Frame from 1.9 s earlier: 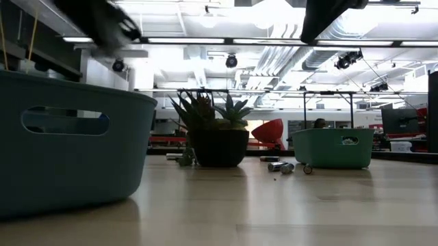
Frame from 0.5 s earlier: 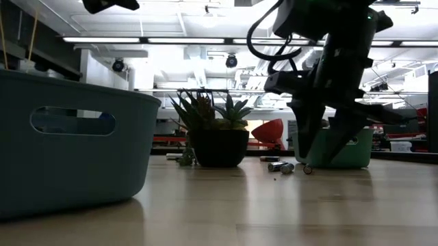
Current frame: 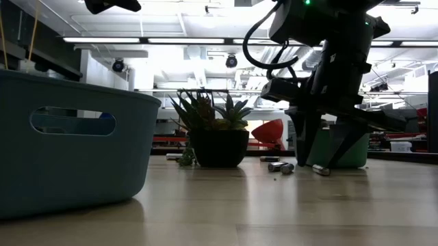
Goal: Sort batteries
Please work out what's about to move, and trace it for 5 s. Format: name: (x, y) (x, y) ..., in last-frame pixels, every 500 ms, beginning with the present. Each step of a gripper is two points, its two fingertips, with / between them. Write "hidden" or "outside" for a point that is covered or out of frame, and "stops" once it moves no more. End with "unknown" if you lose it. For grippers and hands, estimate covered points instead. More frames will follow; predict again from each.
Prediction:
blue-gray plastic basket: (56, 143) (56, 143) (56, 143) (56, 143) (62, 143) (103, 137) (157, 145) (161, 146) stops
silver and black battery: (321, 170) (312, 134) (277, 90) (166, 24) hidden hidden hidden hidden hidden hidden hidden
silver and black battery: (287, 168) (287, 168) (287, 168) (287, 168) (287, 168) (287, 168) (287, 168) (287, 168) (293, 168) (311, 169) (320, 169)
robot's left gripper: (138, 9)/outside (143, 12)/outside outside outside outside (37, 175)/(37, 175) (106, 159)/(106, 159) (137, 68)/(137, 68) (137, 30)/(137, 30) (141, 27)/(141, 27) (142, 28)/(142, 28)
robot's right gripper: (304, 177)/(325, 183) (344, 187)/(349, 188) (277, 85)/(277, 85) (133, 42)/(133, 42) (75, 81)/(75, 81) (128, 111)/(144, 127) (253, 76)/(254, 81) (318, 143)/(302, 141) (299, 167)/(282, 162) (310, 178)/(296, 174) (299, 146)/(291, 145)

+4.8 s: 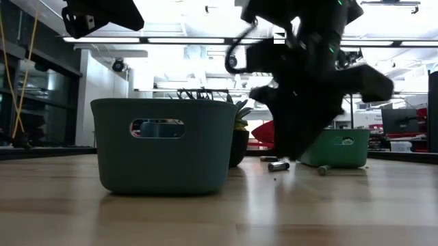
silver and black battery: (324, 169) (312, 169) (299, 168) (305, 168) (319, 169) hidden hidden hidden hidden hidden hidden
silver and black battery: (278, 166) (278, 166) (278, 166) (278, 166) (278, 166) (278, 166) (278, 166) (278, 166) (275, 166) (268, 165) (257, 142)
silver and black battery: hidden hidden hidden hidden hidden hidden hidden hidden (266, 164) (260, 163) (255, 162)
robot's left gripper: (142, 28)/(142, 28) (145, 33)/(145, 33) (143, 39)/(143, 39) (135, 38)/(135, 38) (142, 11)/(142, 11) outside outside outside outside stops
robot's right gripper: (293, 163)/(282, 160) (318, 135)/(318, 137) (292, 130)/(291, 131) (315, 174)/(297, 166) (321, 182)/(319, 181) (228, 66)/(228, 67) (205, 68)/(210, 88) (284, 145)/(274, 142) (295, 176)/(278, 169) (284, 159)/(271, 155) (270, 174)/(262, 168)

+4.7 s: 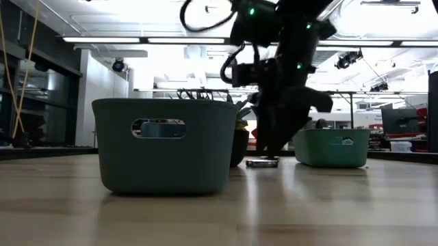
silver and black battery: (264, 164) (252, 128) (240, 92) (231, 63) hidden hidden hidden hidden hidden hidden hidden
robot's left gripper: outside outside outside outside outside outside (177, 61)/(179, 57) (172, 137)/(174, 134) (176, 155)/(176, 154) (163, 155)/(163, 155) (156, 72)/(155, 70)
robot's right gripper: (269, 157)/(260, 152) (271, 177)/(268, 174) (281, 125)/(281, 125) (226, 73)/(226, 73) (202, 63)/(202, 64) (203, 41)/(206, 66) (258, 33)/(264, 45) (282, 32)/(288, 41) (279, 36)/(286, 45) stops

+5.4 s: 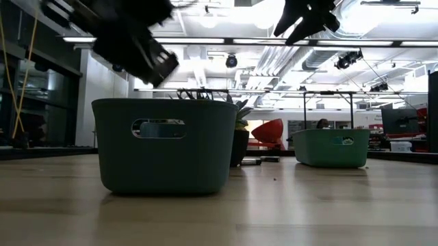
dark battery: hidden hidden hidden hidden hidden hidden hidden (292, 62) (297, 50) (312, 70) hidden
robot's left gripper: (154, 77)/(151, 74) (175, 92)/(160, 82) (183, 120)/(176, 119) (188, 151)/(181, 153) (178, 160)/(177, 160) (213, 86)/(213, 86) (269, 74)/(269, 74) (290, 63)/(290, 62) (294, 54)/(294, 54) (312, 64)/(313, 64) (307, 101)/(312, 96)
robot's right gripper: (276, 36)/(286, 44) (276, 36)/(286, 45) (276, 36)/(286, 45) (275, 35)/(286, 45) (274, 33)/(285, 44) (277, 21)/(288, 32) (273, 17)/(283, 28) outside/(279, 6) outside outside outside

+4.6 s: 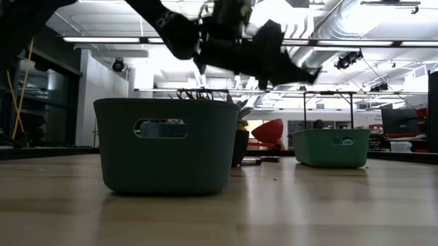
black and copper battery: (270, 159) (270, 159) (270, 159) (270, 159) (271, 159) (277, 159) (287, 159) (287, 159) (287, 159) (284, 123) hidden
robot's left gripper: (313, 75)/(314, 75) (302, 98)/(309, 91) (234, 113)/(236, 104) (204, 17)/(204, 1) (193, 3)/outside outside outside outside outside outside outside
robot's right gripper: outside outside (287, 44)/(300, 53) (270, 135)/(280, 138) (264, 158)/(271, 158) (270, 164)/(270, 164) (266, 121)/(266, 121) (268, 142)/(273, 143) (288, 167)/(292, 165) (273, 132)/(273, 132) (315, 121)/(317, 121)

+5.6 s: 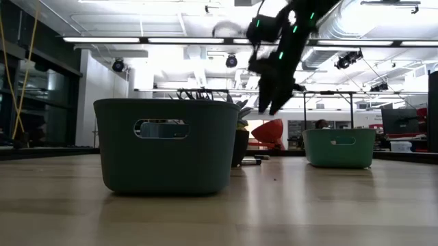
silver and black battery: (250, 162) (250, 162) (250, 162) (250, 162) (250, 162) (250, 162) (250, 162) (250, 162) (250, 162) (251, 162) (245, 148)
black and copper battery: (262, 157) (262, 157) (277, 158) (308, 105) (332, 125) hidden hidden hidden hidden hidden hidden
robot's left gripper: outside outside outside outside outside (137, 90)/(137, 89) (131, 120)/(131, 120) (139, 92)/(139, 92) (139, 88)/(139, 88) (139, 87)/(139, 87) (152, 44)/(152, 44)
robot's right gripper: (261, 112)/(271, 114) (257, 160)/(268, 160) (276, 160)/(277, 160) (314, 108)/(314, 108) (303, 105)/(313, 110) (253, 116)/(254, 116) (215, 131)/(215, 131) (206, 119)/(206, 119) (236, 131)/(237, 133) (247, 166)/(240, 161) (254, 159)/(254, 159)

